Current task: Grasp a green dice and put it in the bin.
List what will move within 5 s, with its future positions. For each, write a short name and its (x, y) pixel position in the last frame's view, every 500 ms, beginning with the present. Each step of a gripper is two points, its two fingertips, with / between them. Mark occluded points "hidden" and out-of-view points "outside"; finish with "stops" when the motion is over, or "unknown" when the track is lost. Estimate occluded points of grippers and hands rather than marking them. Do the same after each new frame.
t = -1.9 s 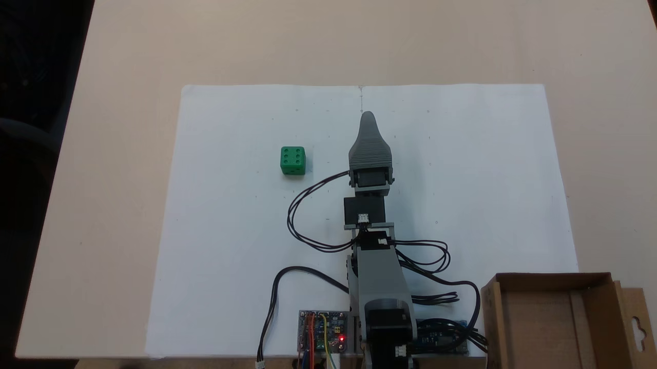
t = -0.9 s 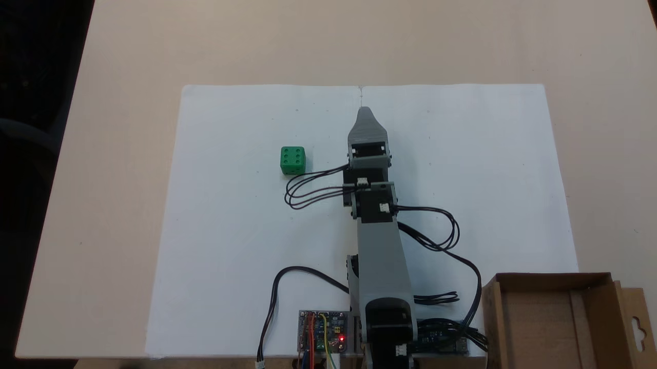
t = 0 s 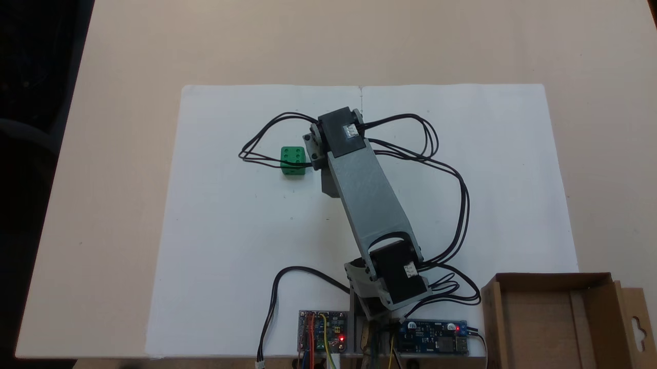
gripper: (335, 147)/(334, 182) (328, 154)/(326, 186) (321, 142)/(316, 174) (304, 141)/(301, 173) (296, 144)/(294, 175) (296, 145)/(292, 175) (297, 148)/(293, 178) (296, 152)/(293, 182) (296, 153)/(293, 181) (295, 158)/(293, 181) (295, 165)/(292, 180)

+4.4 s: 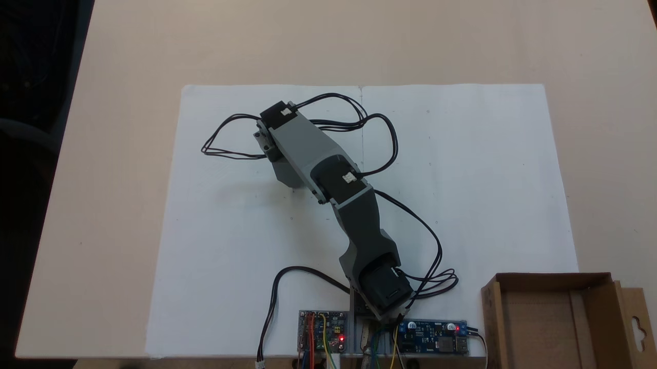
gripper: (297, 155)/(293, 180) (295, 165)/(292, 180) (321, 143)/(316, 158) (419, 122)/(406, 135) (510, 160)/(492, 173) (564, 242)/(542, 250) (591, 300)/(567, 304) (610, 307)/(565, 314) (631, 229)/(586, 244) (499, 64)/(480, 102) (371, 88)/(372, 125)

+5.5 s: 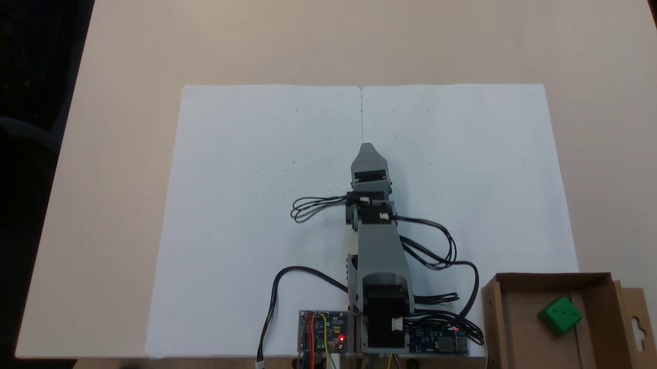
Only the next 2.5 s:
gripper: (364, 154)/(366, 185) (363, 134)/(364, 157) (371, 121)/(371, 132) stops

